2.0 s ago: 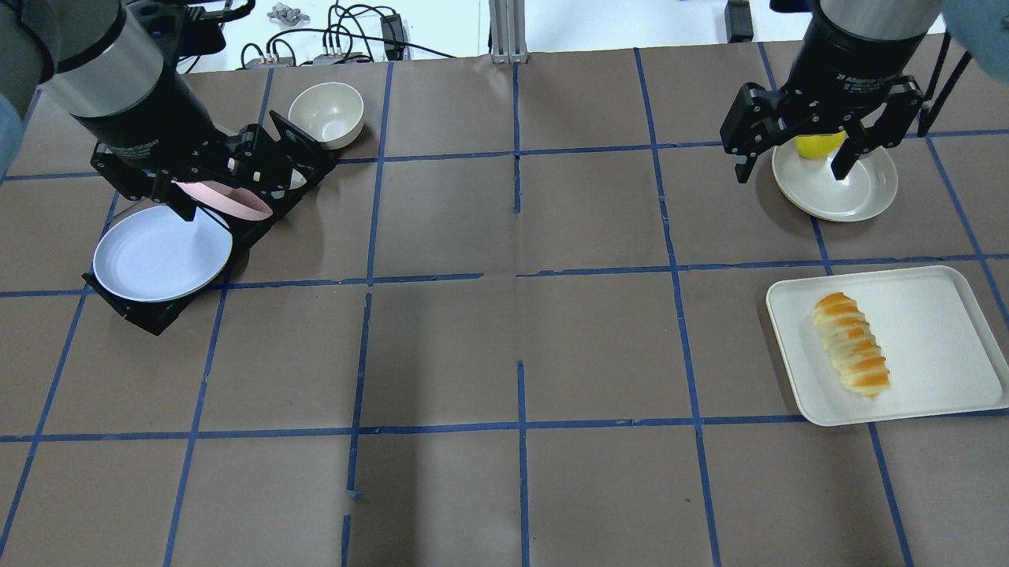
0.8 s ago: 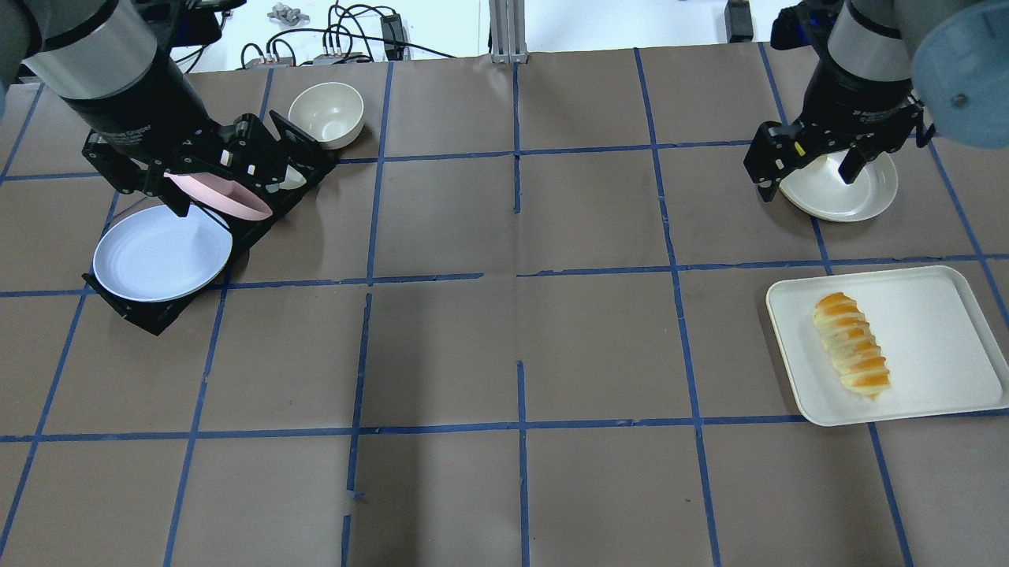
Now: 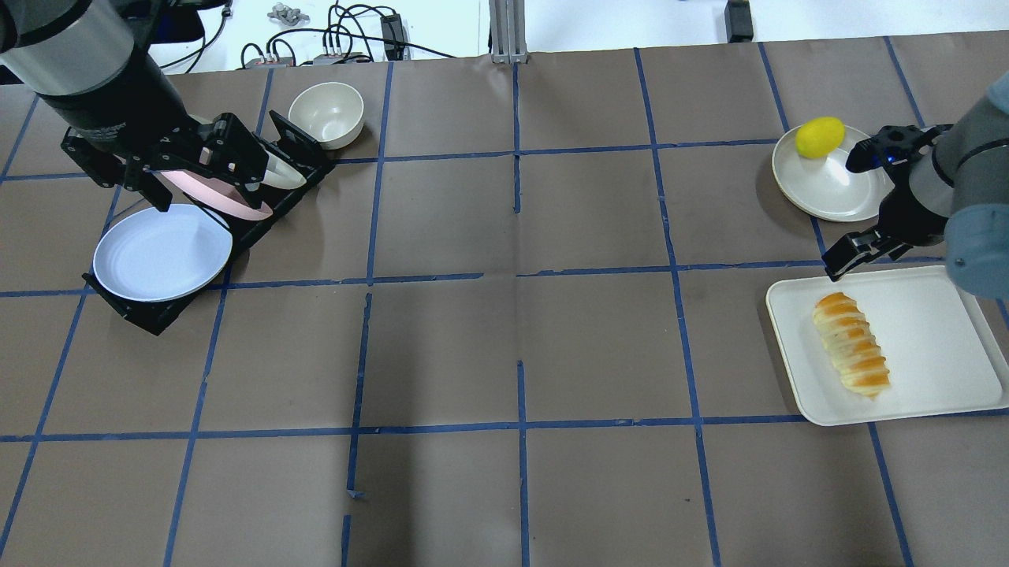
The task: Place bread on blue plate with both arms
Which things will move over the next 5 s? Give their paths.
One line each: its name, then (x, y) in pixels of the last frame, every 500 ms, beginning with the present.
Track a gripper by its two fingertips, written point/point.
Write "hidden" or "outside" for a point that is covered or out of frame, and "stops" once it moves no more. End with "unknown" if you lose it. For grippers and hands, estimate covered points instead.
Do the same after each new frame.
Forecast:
bread roll: (851, 343) (851, 344) (851, 347) (849, 347) (855, 341) (873, 319) (891, 298) (889, 217) (818, 172) (771, 165) (764, 171)
blue plate: (162, 254) (162, 254) (162, 254) (162, 254) (162, 254) (162, 254) (162, 254) (138, 257) (103, 260) (152, 261) (265, 261)
robot's left gripper: (166, 201)/(249, 199) (82, 191)/(160, 190) (3, 184)/(70, 184) outside/(42, 200) (44, 217)/(79, 215) (86, 235)/(116, 232) (108, 243)/(119, 242) (94, 240)/(96, 239) (53, 238)/(55, 238) (57, 243)/(59, 243) (185, 250)/(188, 250)
robot's right gripper: (832, 276)/(888, 258) (825, 307)/(877, 294) (818, 337)/(868, 326) (818, 346)/(866, 334) (825, 346)/(864, 336) (844, 341)/(852, 339) (884, 287)/(891, 286) (903, 196)/(912, 195) (806, 151)/(815, 150) (758, 149)/(767, 148) (754, 157)/(763, 156)

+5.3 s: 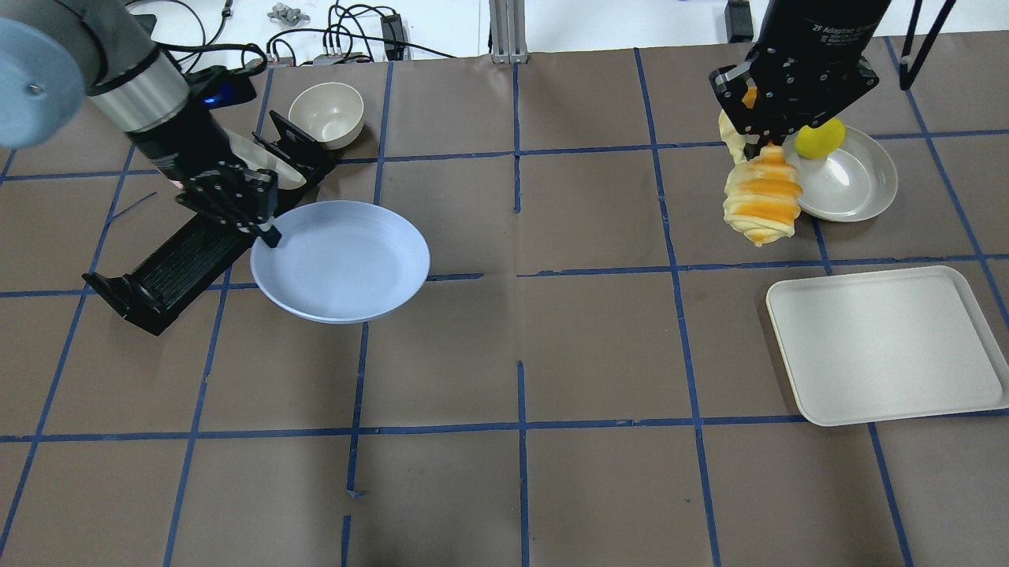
bread roll: (758, 175) (752, 168) (729, 170) (663, 170) (641, 178) (604, 189) (538, 214) (525, 258) (527, 278) stops
blue plate: (341, 261) (447, 270) (513, 277) (521, 267) (518, 268) (515, 272) stops
robot's left gripper: (287, 239)/(290, 239) (390, 246)/(393, 246) (446, 253)/(449, 253) (460, 245)/(463, 245) (459, 235)/(464, 235) (384, 200)/(422, 198) (271, 197)/(335, 192) (201, 210)/(278, 207) (181, 204)/(263, 202) stops
robot's right gripper: (752, 159)/(762, 158) (745, 154)/(754, 153) (726, 155)/(734, 154) (662, 152)/(670, 151) (646, 159)/(654, 158) (606, 166)/(613, 166) (529, 201)/(535, 201) (520, 237)/(526, 237) (528, 263)/(534, 263) (507, 259)/(544, 255) (519, 182)/(581, 174)

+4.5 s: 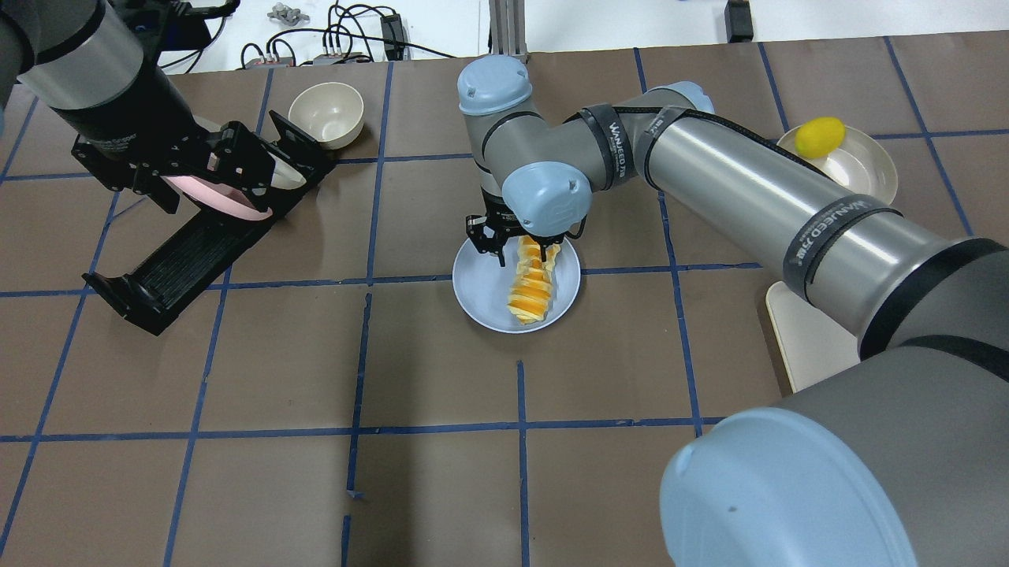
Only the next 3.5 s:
robot's right gripper: (508, 259)/(544, 255) (518, 184)/(580, 176) (608, 86)/(681, 82) (680, 83)/(762, 74) (696, 119)/(783, 102) (692, 180)/(774, 168) (716, 208)/(800, 198) (720, 209)/(807, 200)

